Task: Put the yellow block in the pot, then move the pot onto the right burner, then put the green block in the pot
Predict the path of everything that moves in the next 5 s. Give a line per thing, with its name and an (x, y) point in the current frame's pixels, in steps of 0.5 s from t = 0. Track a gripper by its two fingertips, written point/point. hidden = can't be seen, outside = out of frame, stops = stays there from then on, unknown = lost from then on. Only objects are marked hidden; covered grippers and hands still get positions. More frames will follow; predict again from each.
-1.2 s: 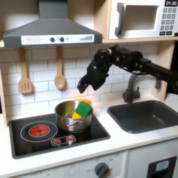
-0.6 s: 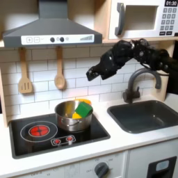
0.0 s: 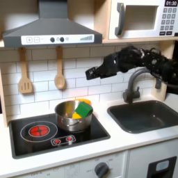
gripper: (88, 76)/(100, 74) (85, 74)/(96, 73) (80, 67)/(91, 66) (79, 67)/(91, 66) (77, 62)/(88, 61) (68, 47)/(82, 46) (60, 47)/(74, 46) (50, 44)/(64, 42) (57, 42)/(63, 41) (65, 36)/(65, 36) (64, 34)/(64, 34)

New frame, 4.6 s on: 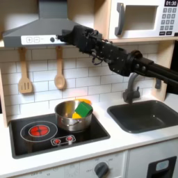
gripper: (65, 35)/(65, 35) (64, 35)/(64, 35) (68, 44)/(68, 44) (70, 44)/(70, 44) (67, 42)/(67, 42) (64, 40)/(64, 40) (62, 40)/(62, 40) (66, 38)/(66, 38) (75, 33)/(75, 33) (81, 40)/(81, 40) (87, 51)/(89, 51)

